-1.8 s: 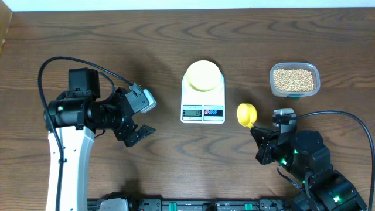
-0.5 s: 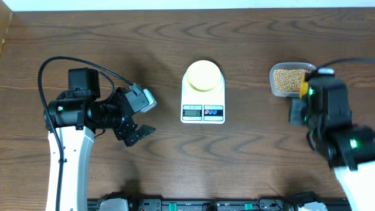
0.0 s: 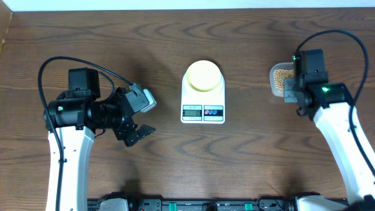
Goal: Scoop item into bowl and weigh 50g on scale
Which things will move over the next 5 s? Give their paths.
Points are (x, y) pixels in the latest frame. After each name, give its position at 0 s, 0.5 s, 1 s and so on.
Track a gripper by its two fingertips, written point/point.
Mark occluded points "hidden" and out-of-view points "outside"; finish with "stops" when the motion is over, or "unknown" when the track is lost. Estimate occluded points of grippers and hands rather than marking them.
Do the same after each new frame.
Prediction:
yellow measuring scoop: (304, 81) (293, 77) (292, 77) (298, 77) (300, 77) (301, 77) (302, 77) (302, 78) (300, 79) (297, 81) (296, 81)
robot's right gripper: (301, 86)/(301, 86) (299, 84)/(299, 84) (300, 83)/(300, 83) (302, 85)/(302, 85) (300, 86)/(300, 86) (298, 89)/(298, 89) (296, 90)/(296, 90) stops

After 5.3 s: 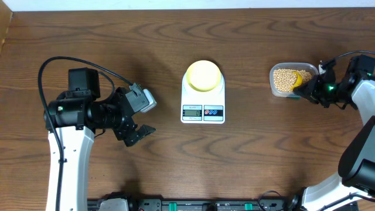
yellow measuring scoop: (296, 81) (296, 82) (299, 82) (302, 83) (304, 81) (305, 78) (301, 77) (292, 76) (271, 74) (250, 73) (234, 72)
robot's right gripper: (295, 91)/(295, 91) (297, 91)/(297, 91) (302, 90)/(302, 90) (308, 90)/(308, 90) (312, 89)/(312, 89) (311, 87)/(311, 87) (309, 88)/(309, 88) (299, 86)/(299, 86) (278, 84)/(278, 84) (260, 84)/(260, 84) (243, 80)/(243, 80)

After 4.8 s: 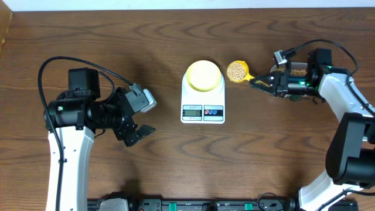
yellow measuring scoop: (240, 72) (226, 73) (213, 73) (208, 69) (206, 66) (204, 67) (205, 66) (205, 67) (208, 64) (210, 64) (207, 66)
robot's right gripper: (250, 82)/(250, 82) (231, 81)/(231, 81) (219, 80)/(219, 80) (218, 78)/(218, 78) (219, 73)/(219, 73) (212, 76)/(212, 76) (215, 76)/(215, 76) (214, 76)/(214, 76) (217, 74)/(217, 74) (218, 74)/(218, 74) (216, 77)/(216, 77)

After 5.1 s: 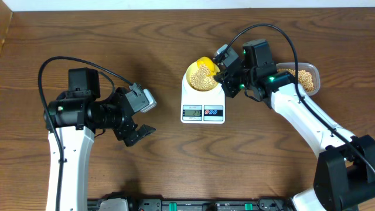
yellow measuring scoop: (207, 67) (209, 66) (209, 66) (207, 66) (209, 64) (211, 64) (231, 67) (262, 71) (293, 74) (301, 75) (302, 75)
robot's right gripper: (216, 77)/(216, 77) (217, 76)/(217, 76) (217, 76)/(217, 76) (215, 77)/(215, 77) (219, 75)/(219, 75) (221, 70)/(221, 70) (223, 69)/(223, 69) (256, 71)/(256, 71) (299, 85)/(299, 85) (304, 94)/(304, 94) (302, 90)/(302, 90)

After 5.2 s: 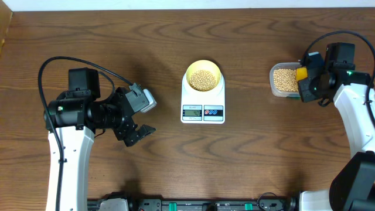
yellow measuring scoop: (303, 75) (305, 76) (298, 78) (292, 80) (296, 81) (294, 76) (288, 70) (255, 65) (223, 62) (209, 61) (210, 61)
robot's right gripper: (306, 89)/(306, 89) (308, 91)/(308, 91) (297, 91)/(297, 91) (291, 93)/(291, 93) (298, 92)/(298, 92) (308, 87)/(308, 87) (294, 80)/(294, 80) (255, 70)/(255, 70) (229, 73)/(229, 73) (218, 73)/(218, 73) (219, 72)/(219, 72)

